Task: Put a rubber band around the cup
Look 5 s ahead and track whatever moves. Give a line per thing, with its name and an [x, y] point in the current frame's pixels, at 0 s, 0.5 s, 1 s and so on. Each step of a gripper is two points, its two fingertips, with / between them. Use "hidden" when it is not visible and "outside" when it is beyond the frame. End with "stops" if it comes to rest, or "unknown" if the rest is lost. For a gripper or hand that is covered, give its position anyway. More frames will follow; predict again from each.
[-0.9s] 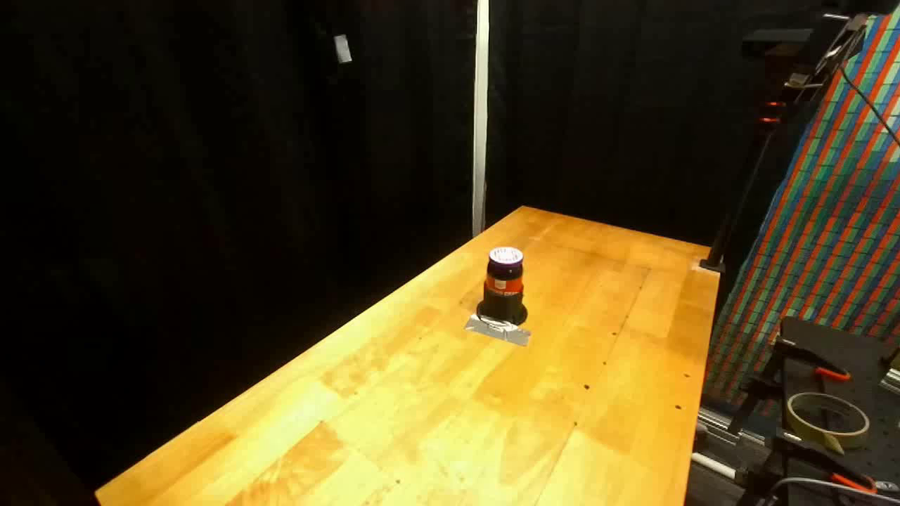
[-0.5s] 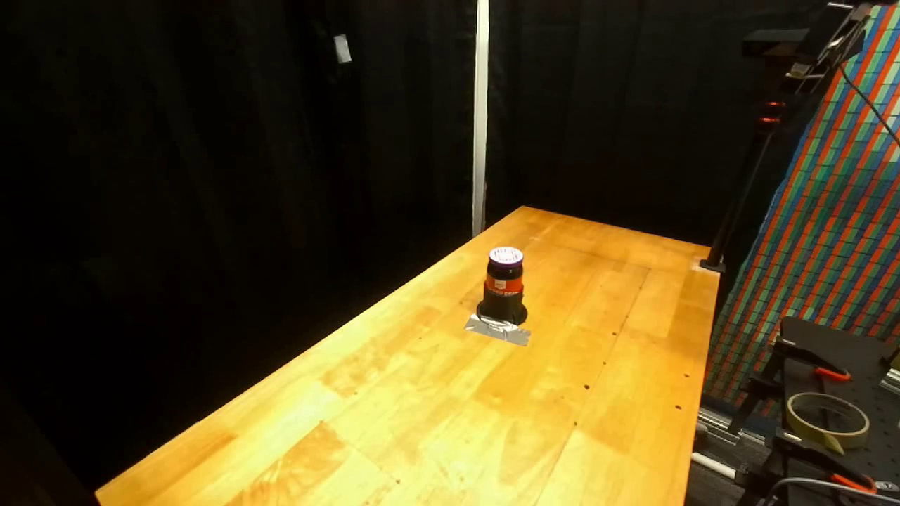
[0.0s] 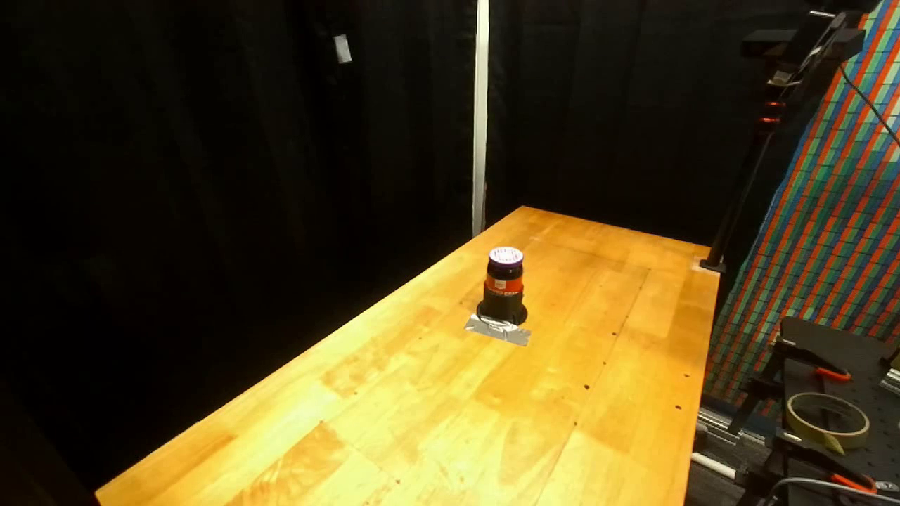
thin rubber band: [775, 84] [671, 123] [601, 163] [535, 203] [494, 227] [481, 245] [480, 265] [491, 266] [501, 269] [507, 273] [510, 271]
gripper: [779, 96]/[767, 100] [671, 125]/[666, 134] [580, 168]/[573, 183] [523, 209]/[515, 225] [497, 222]/[488, 236] [486, 239]/[475, 255] [489, 258]/[477, 277] [501, 253]/[491, 276] [511, 256]/[503, 280] [515, 261]/[507, 284] [520, 258]/[513, 282]

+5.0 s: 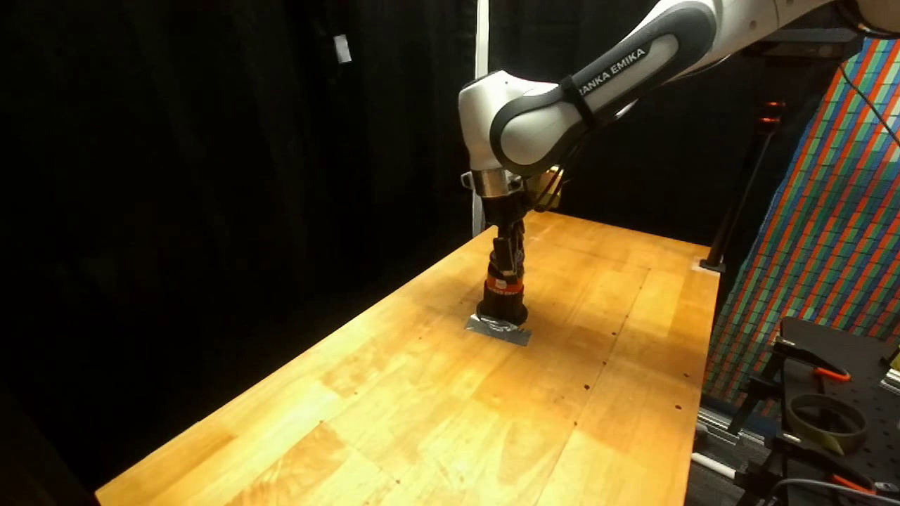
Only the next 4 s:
gripper: [520, 258]/[513, 282] [536, 263]/[531, 287] [542, 271]/[540, 282] [544, 272]/[543, 277] [543, 259]/[542, 264] [543, 264]/[540, 271] [544, 259]/[542, 265] [569, 250]/[565, 260] [618, 247]/[617, 272]

